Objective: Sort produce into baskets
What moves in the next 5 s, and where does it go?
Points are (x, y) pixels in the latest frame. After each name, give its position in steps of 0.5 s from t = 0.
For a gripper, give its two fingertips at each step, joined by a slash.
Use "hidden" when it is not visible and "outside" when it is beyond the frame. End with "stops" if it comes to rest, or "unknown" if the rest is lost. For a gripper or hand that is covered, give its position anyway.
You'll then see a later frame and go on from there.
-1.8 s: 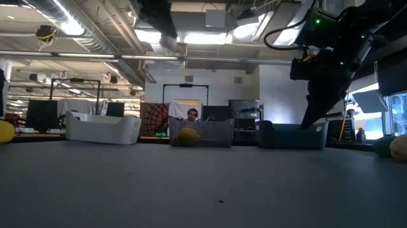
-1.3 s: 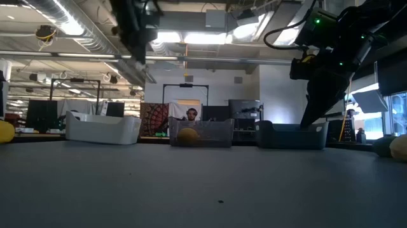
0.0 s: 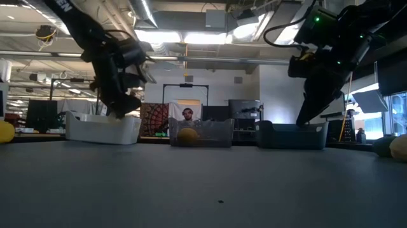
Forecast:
dark green lime: (385, 146) (385, 146) (385, 146) (385, 146) (385, 146) (385, 146) (384, 147) (378, 146) (371, 141) (346, 130) (317, 119)
robot's left gripper: (119, 116)/(123, 119) (117, 117)/(124, 122) (130, 96)/(139, 99) (149, 80)/(157, 79) (153, 78)/(161, 76) (153, 78)/(161, 76) (153, 78)/(161, 76) (153, 78)/(161, 75) (153, 78)/(161, 75) (152, 79)/(161, 76) (156, 74)/(163, 71)
robot's right gripper: (298, 122)/(298, 124) (296, 121)/(297, 123) (294, 119)/(295, 122) (336, 100)/(335, 103) (384, 99)/(381, 100) (377, 107)/(378, 105) (393, 136)/(395, 132) (391, 149)/(392, 142) (387, 147)/(387, 143) (348, 126)/(348, 123) (319, 116)/(321, 113)

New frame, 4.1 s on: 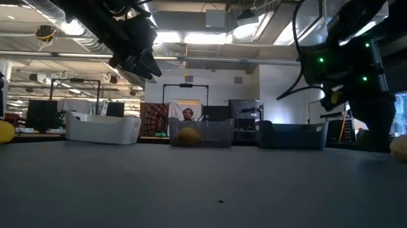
dark green lime: (369, 140) (341, 128) (312, 116) (299, 112) (302, 122) hidden hidden hidden hidden hidden hidden
robot's right gripper: (382, 144)/(381, 139) (339, 122)/(339, 119) (314, 116)/(316, 114) (301, 116)/(304, 114) (305, 126)/(310, 124) (305, 139)/(310, 137) (304, 139)/(309, 136) (304, 140)/(311, 136) (304, 118)/(310, 115) (328, 102)/(332, 100) (351, 93)/(351, 91)

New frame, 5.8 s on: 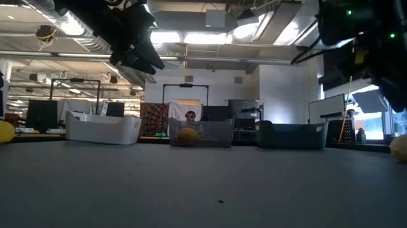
yellow lemon: hidden hidden hidden hidden hidden (321, 91) (285, 75) (249, 69) (233, 89) (224, 109) (221, 120)
robot's left gripper: (156, 73)/(164, 68) (158, 71)/(165, 66) (158, 71)/(165, 66) (158, 71)/(165, 66) (158, 71)/(165, 66) (166, 59)/(172, 52) (171, 55)/(177, 47) (182, 76)/(189, 71) (182, 78)/(189, 74) (182, 78)/(189, 74) (182, 86)/(189, 82)
robot's right gripper: outside/(403, 110) outside outside outside outside/(403, 130) (344, 97)/(339, 97) (281, 71)/(279, 73) (245, 60)/(246, 62) (229, 87)/(232, 88) (220, 109)/(225, 109) (219, 118)/(223, 118)

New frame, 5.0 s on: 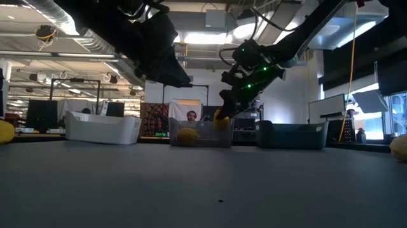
yellow lemon: (221, 120) (221, 137) stops
yellow lemon: (3, 132) (3, 132) (3, 132) (3, 132) (3, 132) (3, 132) (3, 132) (4, 133) (9, 135) (33, 137) (70, 137)
robot's left gripper: (182, 86)/(189, 82) (182, 86)/(189, 83) (157, 80)/(162, 77) (120, 89)/(124, 86) (74, 99)/(79, 100) (32, 106)/(30, 113) (10, 110)/outside outside outside (30, 129)/(12, 137) (72, 130)/(60, 137)
robot's right gripper: (219, 118)/(223, 118) (218, 119)/(225, 118) (226, 85)/(232, 86) (258, 77)/(252, 81) (270, 76)/(262, 79) (271, 77)/(263, 80) (274, 82)/(266, 85) (276, 88)/(267, 90) stops

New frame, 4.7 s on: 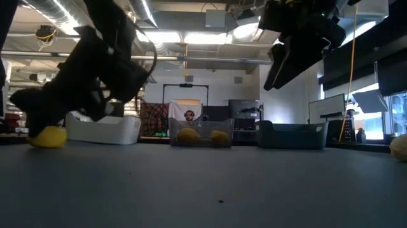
yellow lemon: (47, 137) (85, 137) (81, 137) (81, 137) (81, 137) (81, 137) (118, 116) (155, 96) (175, 87) (184, 93) (185, 110)
robot's left gripper: (46, 130)/(31, 137) (82, 129)/(71, 136) (84, 108)/(77, 113) (85, 116)/(90, 120) (80, 134)/(85, 140) (85, 134)/(87, 139) (94, 129)/(96, 132) (150, 90)/(154, 90) (177, 82)/(183, 81) (183, 90)/(189, 90) (181, 114)/(187, 115)

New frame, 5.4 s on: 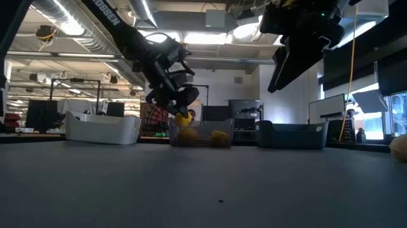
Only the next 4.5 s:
yellow lemon: (183, 118) (185, 136) stops
robot's left gripper: (179, 116)/(187, 117) (182, 107)/(191, 109) (162, 79)/(168, 79) (115, 71)/(119, 70) (74, 93)/(76, 91) (30, 109)/(27, 114) outside outside outside outside

